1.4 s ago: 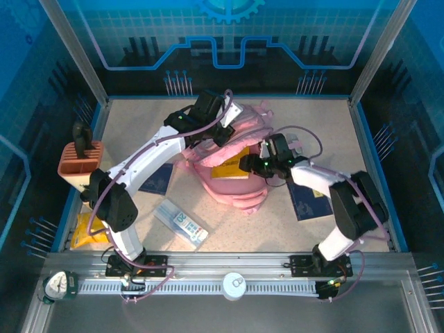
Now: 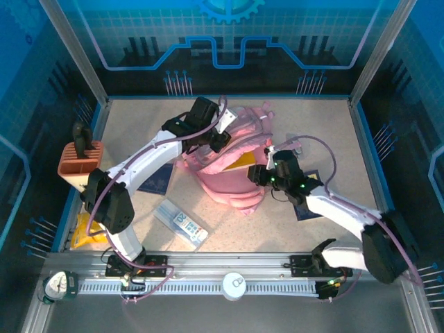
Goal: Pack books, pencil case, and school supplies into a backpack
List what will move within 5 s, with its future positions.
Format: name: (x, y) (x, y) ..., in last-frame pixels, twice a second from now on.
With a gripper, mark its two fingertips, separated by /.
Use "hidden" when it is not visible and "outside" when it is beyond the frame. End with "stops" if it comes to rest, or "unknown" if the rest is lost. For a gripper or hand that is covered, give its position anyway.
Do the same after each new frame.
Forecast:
navy book with yellow label: (309, 196) (308, 195) (306, 195) (305, 195) (303, 196) (301, 196) (298, 197) (295, 198) (291, 199) stops
robot's left gripper: (227, 134)/(227, 134) (234, 154)/(241, 159) (247, 180)/(257, 181) (251, 183)/(259, 181) (266, 188)/(274, 186) (269, 193)/(277, 191) (267, 193)/(273, 191) (270, 192)/(277, 190) (264, 190)/(269, 189) (276, 197)/(281, 196) (277, 199)/(281, 198)
robot's right gripper: (250, 168)/(255, 168) (289, 186)/(300, 192) (289, 202)/(301, 210) (275, 201)/(285, 208) (293, 193)/(303, 203) (283, 207)/(292, 214) (289, 197)/(298, 206) (284, 202)/(292, 209) (293, 192)/(303, 203) (296, 205)/(307, 217) (294, 205)/(303, 214)

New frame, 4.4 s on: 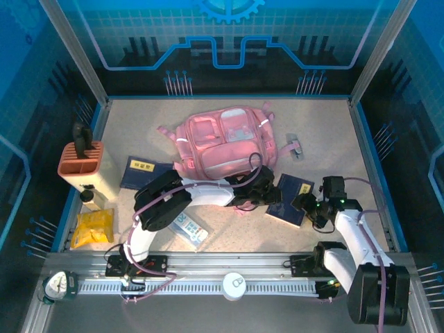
navy book with yellow label: (290, 200) (289, 199) (289, 198) (289, 197) (285, 187) (281, 176) (268, 165) (260, 160) (253, 155) (252, 153) (251, 152)
robot's left gripper: (276, 196)/(281, 195) (277, 198)/(282, 198) (277, 198)/(281, 198) (277, 198)/(281, 198) (277, 198)/(283, 197) (260, 176)/(271, 173) (239, 166)/(249, 159) (244, 158)/(248, 154) (244, 154)/(245, 154) stops
robot's right gripper: (297, 204)/(309, 216) (294, 206)/(304, 215) (297, 204)/(303, 209) (299, 205)/(303, 208) (301, 204)/(302, 205) (305, 186)/(305, 186) (283, 171)/(283, 171) (271, 166)/(271, 166) (269, 165)/(273, 168) (258, 163)/(265, 173) (261, 164)/(263, 167)

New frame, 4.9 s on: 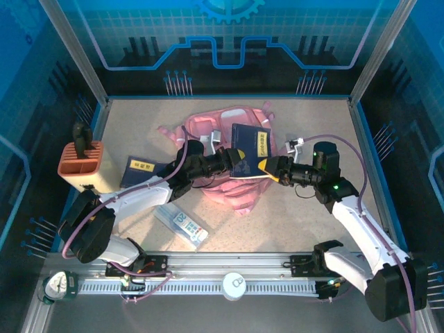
navy book with yellow label: (250, 151) (251, 153) (280, 171) (285, 177) (285, 179) (283, 178) (250, 172) (234, 148) (232, 146) (232, 143) hidden
robot's left gripper: (242, 152)/(243, 151) (243, 154)/(245, 152) (226, 152)/(240, 155) (228, 158)/(240, 170) (237, 161)/(244, 169) (242, 151)/(242, 152) (239, 126)/(239, 126) (238, 124)/(238, 125) (238, 124)/(238, 124) (237, 124)/(238, 124) (237, 130)/(241, 133)
robot's right gripper: (260, 162)/(264, 168) (264, 170)/(265, 171) (286, 183)/(287, 183) (294, 192)/(295, 193) (293, 192)/(294, 193) (290, 191)/(291, 192) (260, 182)/(261, 183) (243, 155)/(247, 158) (250, 169)/(254, 171) (245, 157)/(245, 157) (258, 163)/(264, 164)

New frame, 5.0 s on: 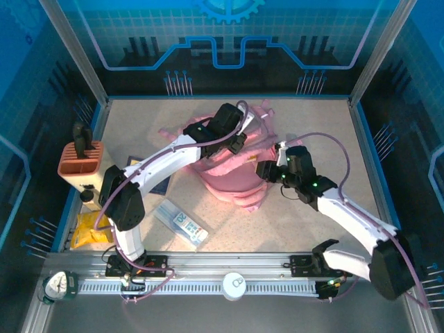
pink backpack: (231, 153) (231, 153) (230, 152) (230, 152) (234, 145) stops
navy book with yellow label: (147, 176) (147, 176) (147, 176) (147, 176) (153, 172) (157, 173) (161, 174) (165, 176) stops
robot's left gripper: (237, 130)/(241, 133) (202, 148)/(218, 150) (157, 162)/(173, 156) (161, 158)/(176, 152) (169, 161)/(181, 157) (176, 161)/(191, 158) (175, 161)/(187, 158) (177, 174)/(190, 171) (156, 170)/(170, 163) (149, 183)/(162, 175) (151, 185)/(161, 177)
robot's right gripper: (258, 163)/(264, 165) (253, 185)/(264, 185) (212, 201)/(224, 198) (202, 192)/(213, 190) (211, 175)/(221, 175) (216, 174)/(227, 173) (216, 174)/(227, 174) (216, 181)/(227, 179) (189, 187)/(201, 186) (177, 186)/(188, 185) (176, 186)/(185, 185)

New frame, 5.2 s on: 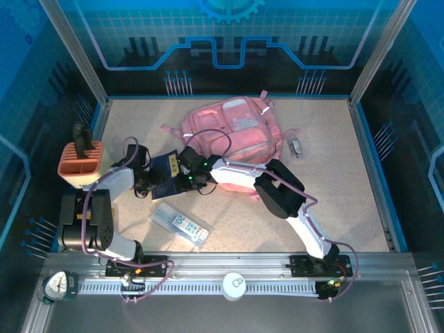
navy book with yellow label: (166, 175) (166, 175) (165, 174) (169, 181) (184, 198) (184, 198) (184, 198) (184, 198) (183, 198) (188, 197) (190, 195)
robot's left gripper: (151, 185)/(161, 177) (151, 185)/(161, 177) (151, 185)/(161, 177) (142, 177)/(155, 167) (141, 175)/(152, 162) (153, 198)/(160, 186) (164, 207)/(170, 196) (166, 207)/(171, 200) (166, 207)/(171, 200) (171, 203)/(175, 195) (177, 196)/(179, 190)
robot's right gripper: (177, 186)/(185, 185) (178, 184)/(184, 184) (178, 182)/(181, 182) (172, 173)/(173, 173) (182, 168)/(182, 168) (192, 186)/(199, 184) (184, 187)/(197, 182) (183, 192)/(196, 187) (182, 189)/(191, 187) (191, 194)/(198, 193) (194, 194)/(200, 193)

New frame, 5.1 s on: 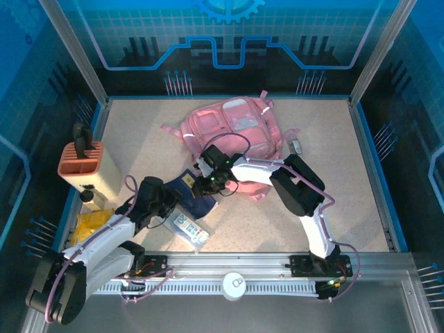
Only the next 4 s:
navy book with yellow label: (190, 195) (190, 177) (216, 149) (239, 124) (246, 118) (254, 126) (287, 150) (294, 171) (295, 180)
robot's left gripper: (178, 195)/(179, 192) (177, 174)/(178, 173) (194, 131)/(195, 130) (221, 117)/(222, 116) (229, 114)/(230, 113) (231, 119)/(232, 118) (233, 142)/(246, 146) (246, 147)/(257, 158) (248, 152)/(250, 154)
robot's right gripper: (194, 194)/(200, 193) (198, 184)/(211, 183) (238, 149)/(251, 152) (249, 140)/(257, 145) (259, 133)/(261, 138) (267, 139)/(267, 140) (301, 165)/(302, 165) (311, 187)/(312, 188) (306, 189)/(307, 190)

